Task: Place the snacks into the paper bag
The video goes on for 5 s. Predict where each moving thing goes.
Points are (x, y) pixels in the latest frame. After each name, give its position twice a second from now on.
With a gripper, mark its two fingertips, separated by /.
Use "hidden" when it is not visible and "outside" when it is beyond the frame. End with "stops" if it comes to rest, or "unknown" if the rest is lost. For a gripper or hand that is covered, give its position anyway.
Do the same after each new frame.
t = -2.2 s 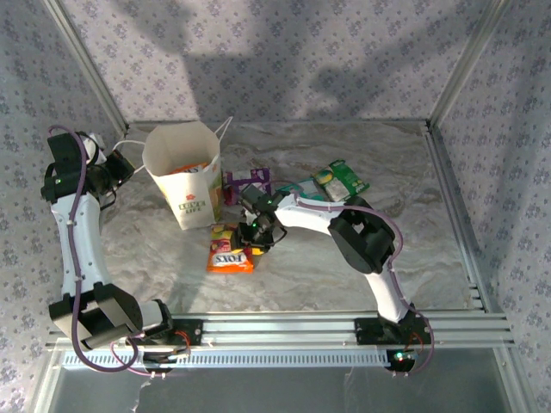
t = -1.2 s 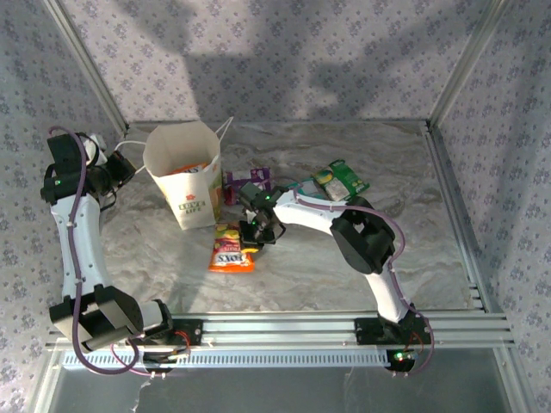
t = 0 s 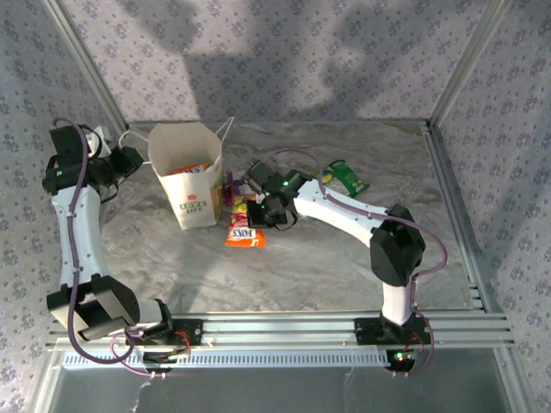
orange Fox's candy packet: (246, 221) (252, 198) (258, 175) (257, 146) (237, 123) (216, 120) (199, 127) (182, 134) (180, 135) (181, 136) (180, 142)
robot's left gripper: (135, 164)/(140, 159) (142, 161)/(150, 156) (150, 164)/(157, 159) (153, 163)/(155, 161) (155, 161)/(157, 160) (156, 161)/(157, 160) stops
robot's right gripper: (255, 225)/(255, 225) (263, 210)/(264, 210) (268, 189)/(269, 189) (272, 160)/(273, 160) (253, 137)/(254, 137) (222, 134)/(223, 134) (202, 146)/(202, 146) (196, 146)/(197, 146) (197, 145)/(197, 145) (197, 146)/(198, 146) (194, 153)/(195, 153)

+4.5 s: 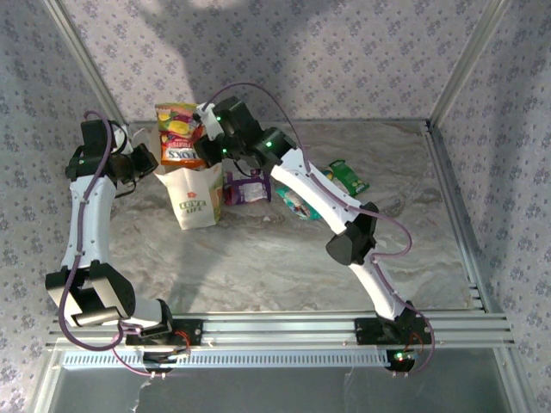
orange Fox's candy packet: (181, 136) (180, 142) (179, 146) (183, 155) (193, 175) stops
robot's right gripper: (197, 147)/(198, 146) (194, 154)/(195, 153) (194, 157)/(195, 157) (195, 162)/(199, 160) (192, 167)/(201, 161) (196, 165)/(205, 159) (208, 166)/(218, 159) (232, 172)/(242, 165) (276, 173)/(289, 168) (295, 179)/(311, 176) (299, 188)/(323, 183)

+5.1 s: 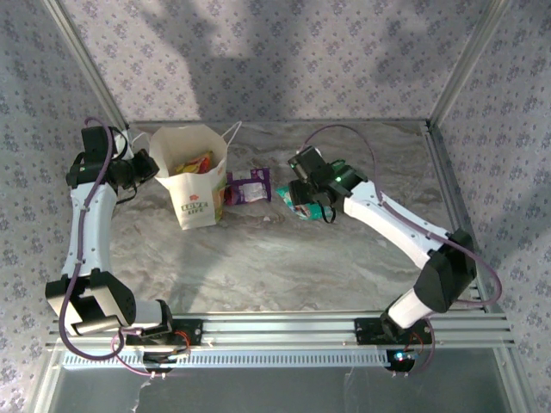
teal snack packet: (304, 199) (304, 199) (304, 199) (304, 199) (304, 199) (303, 199) (302, 200) (301, 202) (296, 194) (291, 182) (279, 157)
robot's right gripper: (298, 191)/(322, 186) (296, 204)/(318, 197) (292, 208)/(313, 200) (293, 212)/(313, 204) (293, 214)/(312, 206) (300, 213)/(311, 208) (305, 211)/(306, 210) (305, 214)/(305, 213) (297, 205)/(298, 204) (297, 196)/(298, 196) (288, 174)/(289, 173)

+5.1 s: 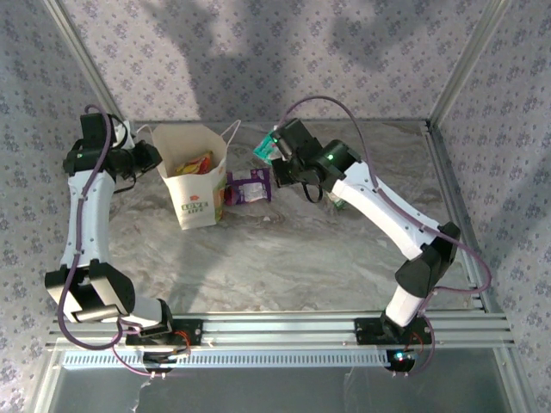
teal snack packet: (276, 151) (257, 127) (224, 121) (198, 124) (192, 130) (192, 136) (193, 142) (196, 145) (195, 152) (189, 169) (189, 169)
robot's right gripper: (285, 169)/(286, 169) (266, 146)/(267, 146) (230, 140)/(231, 140) (203, 140)/(204, 140) (197, 144)/(197, 144) (195, 151)/(195, 151) (196, 153)/(196, 153) (199, 153)/(200, 153) (195, 157)/(202, 158) stops

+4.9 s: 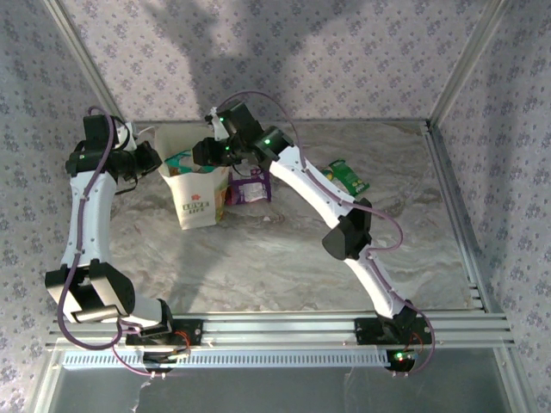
robot's right gripper: (194, 159)/(203, 159) (196, 157)/(206, 154) (232, 161)/(243, 157) (271, 174)/(288, 171) (262, 192)/(283, 195) (254, 198)/(274, 207) (244, 197)/(262, 208) (241, 196)/(258, 209) (244, 191)/(259, 204) (245, 189)/(259, 201) (252, 186)/(263, 196)

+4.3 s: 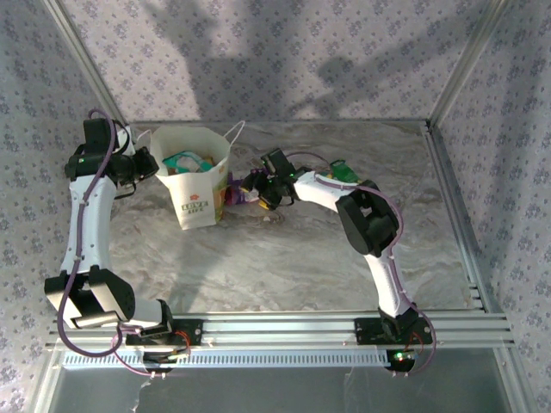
purple snack packet: (247, 187) (249, 184) (250, 181) (251, 178) (260, 183) (267, 203) (275, 205) stops
robot's right gripper: (245, 189)/(260, 202) (248, 187)/(261, 198) (256, 187)/(264, 193) (264, 185)/(264, 185) (276, 188)/(276, 188) (285, 202)/(285, 202) (284, 205)/(299, 206) (275, 209)/(300, 213) (269, 210)/(295, 216) (272, 209)/(294, 216) (277, 211)/(289, 213)

